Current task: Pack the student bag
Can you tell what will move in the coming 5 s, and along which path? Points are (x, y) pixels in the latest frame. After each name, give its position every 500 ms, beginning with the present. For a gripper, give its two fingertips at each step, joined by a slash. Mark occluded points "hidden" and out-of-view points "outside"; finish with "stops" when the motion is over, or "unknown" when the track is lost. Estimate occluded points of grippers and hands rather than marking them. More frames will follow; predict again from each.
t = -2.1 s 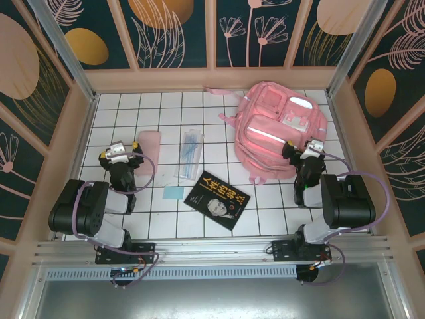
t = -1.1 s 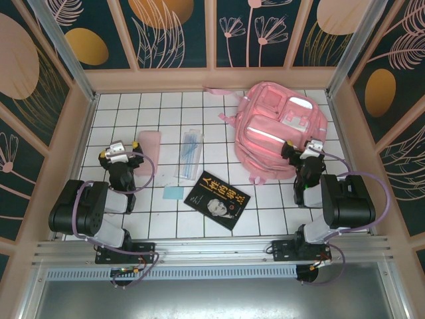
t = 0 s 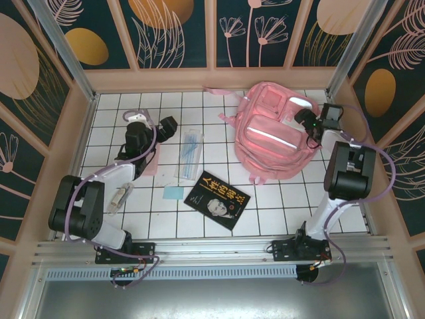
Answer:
pink backpack: (277, 131) (258, 126) (253, 124) (257, 124) (253, 124) (252, 123) (252, 121) (252, 119) (250, 116) stops
robot's left gripper: (156, 127)/(172, 119) (210, 136)/(224, 131) (229, 143)/(241, 138) (235, 132)/(252, 130) (212, 144)/(226, 134) (217, 137)/(219, 134) (220, 130)/(220, 130) (221, 131)/(222, 130) (223, 130)/(223, 129) stops
robot's right gripper: (300, 116)/(312, 129) (281, 115)/(281, 115) (270, 103)/(273, 104) (261, 92)/(272, 97) (269, 130)/(280, 137) (246, 148)/(255, 154) (228, 152)/(234, 156) (230, 147)/(236, 149) (228, 141)/(236, 143) (229, 140)/(233, 141) (232, 137)/(234, 137)

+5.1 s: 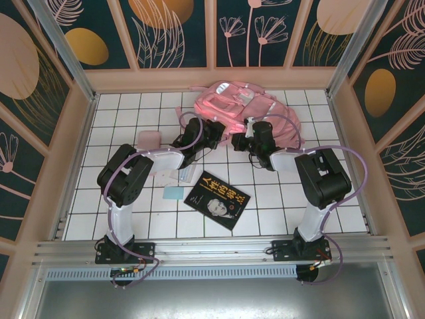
robot's left gripper: (225, 127)/(225, 127) (228, 126)/(229, 125) (229, 124)/(230, 124) (229, 124)/(229, 124) (228, 123)/(228, 123) (227, 123)/(228, 122) (229, 118)/(229, 117) (228, 119)/(228, 119) (221, 118)/(222, 118) (214, 120)/(224, 109) (223, 138)/(229, 126)
robot's right gripper: (234, 136)/(234, 136) (242, 137)/(242, 137) (240, 135)/(244, 135) (236, 136)/(243, 134) (234, 132)/(238, 131) (234, 130)/(237, 130) (242, 131)/(242, 131) (252, 143)/(252, 143) (264, 152)/(265, 152) (232, 152)/(232, 152) (222, 145)/(223, 145)

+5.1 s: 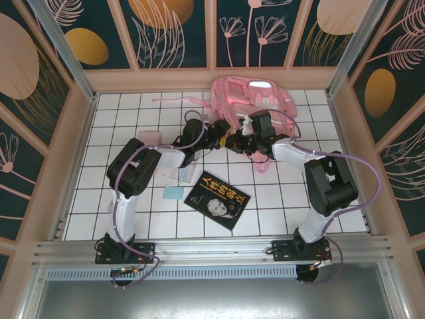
pink backpack: (253, 116) (254, 118) (259, 119) (268, 120) (271, 120) (272, 121) (272, 122) (264, 118) (254, 117) (252, 117) (251, 116)
robot's left gripper: (226, 136)/(231, 126) (234, 135)/(234, 134) (231, 133)/(232, 133) (231, 115)/(235, 110) (209, 133)/(219, 120) (227, 132)/(230, 126) (228, 132)/(228, 131) (225, 130)/(225, 129) (209, 124)/(210, 123) (209, 126)/(211, 125) (205, 127)/(207, 126)
robot's right gripper: (223, 145)/(224, 145) (241, 160)/(241, 160) (281, 153)/(281, 153) (245, 156)/(246, 156) (225, 133)/(225, 133) (224, 146)/(224, 147) (253, 167)/(253, 168) (277, 153)/(277, 153) (253, 164)/(253, 164) (254, 161)/(254, 161) (252, 159)/(253, 159)

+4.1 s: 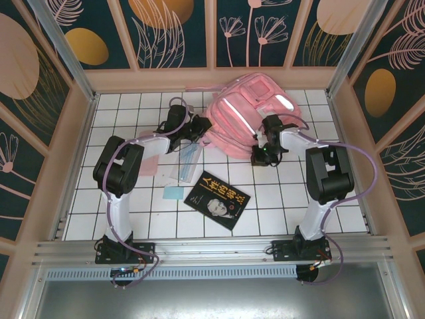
pink backpack: (252, 117) (252, 117) (251, 116) (243, 119) (241, 120) (240, 120) (241, 120) (241, 120) (239, 119) (238, 119) (236, 118)
blue face mask in clear wrapper: (188, 158) (188, 158) (188, 158) (188, 158) (188, 158) (188, 158) (188, 158) (188, 158) (187, 160) (185, 163) (184, 166)
robot's left gripper: (209, 125)/(211, 124) (206, 125)/(207, 124) (208, 128)/(209, 127) (195, 122)/(201, 112) (213, 133)/(218, 122) (212, 143)/(216, 131) (215, 150)/(219, 139) (221, 144)/(221, 144) (223, 144)/(223, 143) (219, 137)/(219, 137) (236, 136)/(236, 136)
robot's right gripper: (255, 165)/(255, 165) (249, 159)/(249, 159) (257, 158)/(257, 159) (242, 156)/(242, 156) (227, 156)/(227, 156) (229, 160)/(230, 160) (231, 160)/(231, 160) (229, 161)/(229, 161) (255, 163)/(256, 163) (266, 153)/(266, 153) (268, 135)/(268, 135)

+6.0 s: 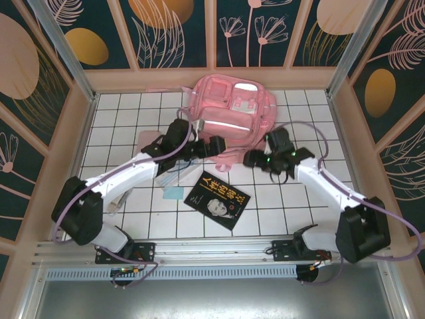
black book with yellow title: (217, 200) (217, 200) (218, 199) (218, 198) (219, 189) (223, 150) (227, 110) (218, 113) (220, 111) (216, 115) (213, 113)
blue sticky note pad: (173, 193) (173, 193) (175, 190) (178, 186) stops
robot's left gripper: (207, 149)/(224, 144) (188, 188)/(206, 185) (194, 186)/(206, 184) (197, 182)/(206, 181) (197, 182)/(207, 179) (181, 146)/(199, 139) (190, 138)/(200, 125) (206, 127)/(208, 115) (213, 125)/(212, 113) (213, 121)/(213, 119) (209, 119)/(210, 117)
robot's right gripper: (248, 161)/(264, 165) (244, 200)/(257, 207) (238, 201)/(248, 207) (234, 195)/(241, 199) (236, 196)/(236, 196) (240, 152)/(241, 152) (240, 114)/(241, 114) (232, 117)/(232, 117) (233, 114)/(234, 115) (233, 121)/(233, 122) (241, 115)/(252, 128)

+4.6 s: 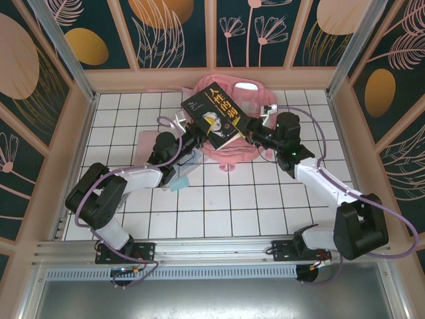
pink backpack: (232, 120) (232, 120) (232, 120) (232, 120) (232, 120) (232, 120) (232, 120) (233, 120) (235, 120) (241, 122) (244, 123)
black book with yellow title: (216, 116) (212, 111) (209, 106) (206, 106) (255, 105) (291, 123) (292, 127) (293, 126) (296, 126) (302, 125) (282, 126)
robot's left gripper: (213, 122)/(213, 120) (207, 115)/(208, 113) (208, 110)/(208, 108) (204, 113)/(204, 111) (207, 112)/(221, 107) (212, 123)/(226, 132) (221, 131)/(231, 144) (222, 133)/(231, 145) (233, 139)/(233, 139) (247, 110)/(247, 110) (253, 98)/(253, 98)
robot's right gripper: (234, 122)/(236, 125) (236, 121)/(246, 134) (212, 127)/(218, 136) (213, 121)/(214, 122) (259, 117)/(261, 119) (290, 137)/(292, 139) (291, 141)/(292, 143) (289, 141)/(291, 143) (300, 133)/(301, 135) (311, 134)/(313, 136) (272, 141)/(273, 143)

